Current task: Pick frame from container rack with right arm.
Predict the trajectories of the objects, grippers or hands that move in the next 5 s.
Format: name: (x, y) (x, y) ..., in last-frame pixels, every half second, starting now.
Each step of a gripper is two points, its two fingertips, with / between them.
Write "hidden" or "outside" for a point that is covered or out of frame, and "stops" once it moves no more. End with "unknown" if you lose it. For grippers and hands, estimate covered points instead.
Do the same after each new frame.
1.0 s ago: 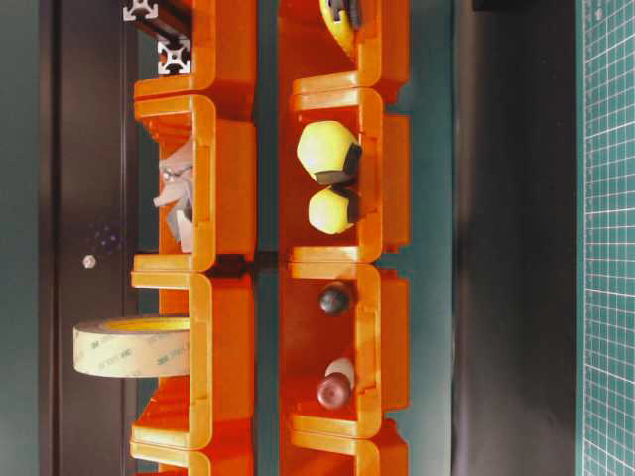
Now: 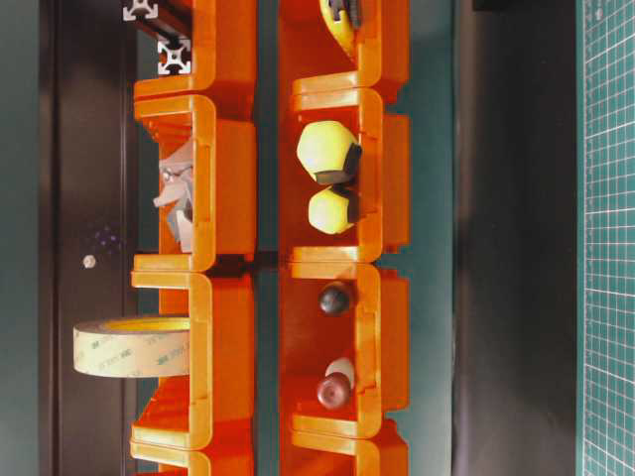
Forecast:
black aluminum extrusion frame: (175, 25) (175, 25) (175, 25) (175, 25) (166, 20) (156, 15) (147, 10) (92, 11) (46, 12) (199, 25) (448, 86)

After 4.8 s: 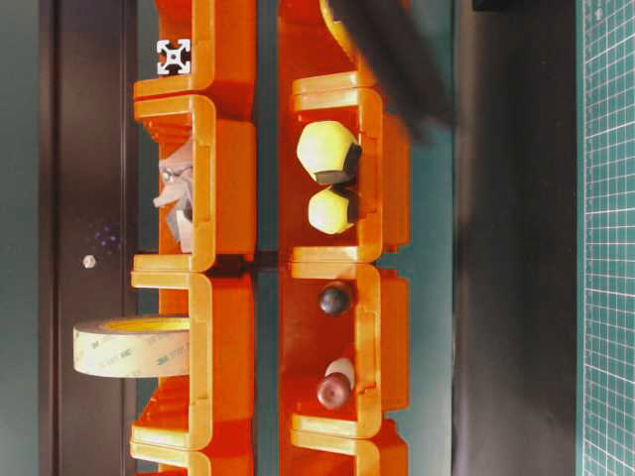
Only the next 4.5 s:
black aluminum extrusion frame: (385, 50) (554, 149) (590, 197) (617, 236) hidden hidden hidden hidden hidden hidden
black robot gripper: outside (503, 137)/(581, 91) (547, 196)/(611, 156) (587, 243)/(633, 207) (607, 228)/(633, 189) (627, 213)/(633, 171) (633, 192)/(633, 101) (633, 177)/(633, 35) outside outside

